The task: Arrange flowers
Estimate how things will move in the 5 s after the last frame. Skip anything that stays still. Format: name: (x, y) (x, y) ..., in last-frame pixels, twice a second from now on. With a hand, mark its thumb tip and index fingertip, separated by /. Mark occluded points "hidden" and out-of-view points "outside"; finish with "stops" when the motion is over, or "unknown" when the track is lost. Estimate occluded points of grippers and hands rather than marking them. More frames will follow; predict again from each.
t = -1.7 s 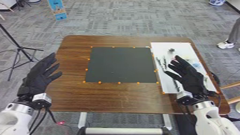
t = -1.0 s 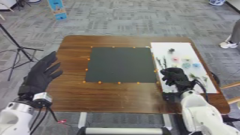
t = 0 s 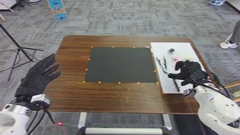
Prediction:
single dark green leafy stem: (176, 84) (176, 84) (176, 84) (176, 84) (176, 84) (175, 84) (175, 84) (173, 84) (167, 69) (139, 59) (120, 59)
left black-gloved robot hand: (60, 73)/(59, 65) (60, 73)/(59, 65) (59, 73)/(58, 64) (59, 73)/(58, 64) (59, 73)/(58, 64) (59, 73)/(58, 64) (59, 73)/(57, 65) (58, 73)/(57, 65) (55, 73)/(53, 64) (51, 71)/(49, 62) (52, 66)/(50, 57)
right black-gloved robot hand: (168, 75)/(176, 69) (171, 80)/(178, 74) (173, 86)/(181, 80) (170, 88)/(178, 82) (170, 87)/(174, 81) (171, 87)/(173, 82) (173, 87)/(173, 83) (172, 87)/(172, 83) (165, 75)/(166, 70) (136, 64)/(138, 60) (116, 64)/(119, 60)

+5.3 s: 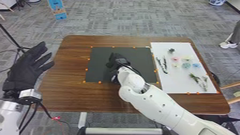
single dark green leafy stem: (110, 61) (110, 66) (107, 67) (102, 69) (98, 71) (97, 72) (97, 72) (97, 72) (97, 72) stops
left black-gloved robot hand: (54, 63)/(52, 53) (61, 57)/(59, 48) (68, 52)/(67, 44) (69, 51)/(68, 43) (65, 53)/(63, 45) (59, 57)/(58, 48) (61, 57)/(60, 48) (62, 57)/(60, 47) (62, 57)/(60, 46) (61, 57)/(59, 47) (60, 57)/(58, 48)
right black-gloved robot hand: (106, 65)/(109, 62) (106, 70)/(110, 67) (103, 71)/(106, 68) (97, 73)/(102, 69) (95, 72)/(99, 64) (100, 64)/(94, 53) (98, 76)/(92, 68) (93, 80)/(89, 75) (95, 80)/(90, 77) (97, 80)/(92, 77) (98, 81)/(93, 78)

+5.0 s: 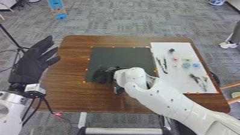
bushy light green forked sprig: (199, 81) (199, 81) (199, 81) (199, 81) (199, 81) (199, 81) (199, 81) (199, 81) (199, 82) (197, 81) (185, 74)
left black-gloved robot hand: (60, 57)/(58, 48) (60, 57)/(58, 48) (60, 57)/(58, 48) (60, 59)/(58, 49) (58, 62)/(56, 52) (58, 63)/(56, 54) (59, 65)/(57, 56) (60, 66)/(58, 57) (56, 66)/(55, 56) (51, 64)/(49, 54) (51, 64)/(50, 55)
right black-gloved robot hand: (98, 81)/(93, 78) (98, 81)/(94, 78) (97, 80)/(92, 77) (99, 66)/(92, 57) (151, 55)/(156, 49) (173, 62)/(183, 57) (186, 73)/(196, 68) (198, 83)/(209, 79) (195, 84)/(203, 80) (193, 83)/(197, 79) (182, 76)/(187, 71)

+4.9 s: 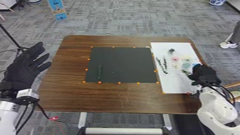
bushy light green forked sprig: (191, 75) (161, 71) (136, 69) (123, 70) (119, 72) stops
left black-gloved robot hand: (51, 63)/(49, 54) (53, 66)/(51, 57) (54, 67)/(53, 58) (56, 67)/(54, 58) (58, 67)/(56, 58) (59, 68)/(57, 59) (59, 68)/(58, 59) (57, 68)/(54, 59) (54, 69)/(51, 60) stops
right black-gloved robot hand: (188, 77)/(193, 72) (158, 72)/(162, 68) (133, 69)/(137, 65) (120, 70)/(123, 66) (116, 72)/(119, 68) (114, 70)/(118, 66) (114, 69)/(118, 65) (126, 72)/(123, 66) (137, 75)/(127, 68) (138, 77)/(129, 73) (137, 79)/(128, 76)

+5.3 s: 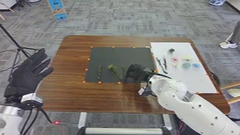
right black-gloved robot hand: (134, 80)/(125, 78) (132, 80)/(125, 80) (130, 80)/(122, 79) (142, 66)/(143, 62) (149, 60)/(157, 55) (149, 67)/(159, 62) (159, 66)/(167, 61) (162, 69)/(171, 64) (161, 70)/(170, 65) (161, 69)/(168, 65) (160, 69)/(164, 65)

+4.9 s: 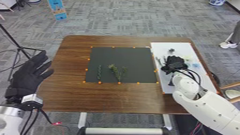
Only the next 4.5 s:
dark green V-shaped stem: (162, 65) (156, 67) (147, 72) (140, 73) (139, 73) stops
left black-gloved robot hand: (53, 70)/(51, 62) (53, 70)/(51, 61) (53, 70)/(50, 61) (53, 70)/(50, 61) (53, 70)/(50, 61) (53, 70)/(51, 61) (53, 70)/(51, 61) (52, 70)/(50, 61) (51, 70)/(49, 62) (48, 68)/(46, 59)
right black-gloved robot hand: (161, 69)/(166, 65) (154, 72)/(156, 67) (145, 76)/(147, 72) (137, 78)/(140, 73) (134, 78)/(139, 72) (131, 78)/(137, 72) (130, 75)/(138, 69) (137, 64)/(145, 58) (170, 61)/(177, 50) (172, 67)/(177, 60)

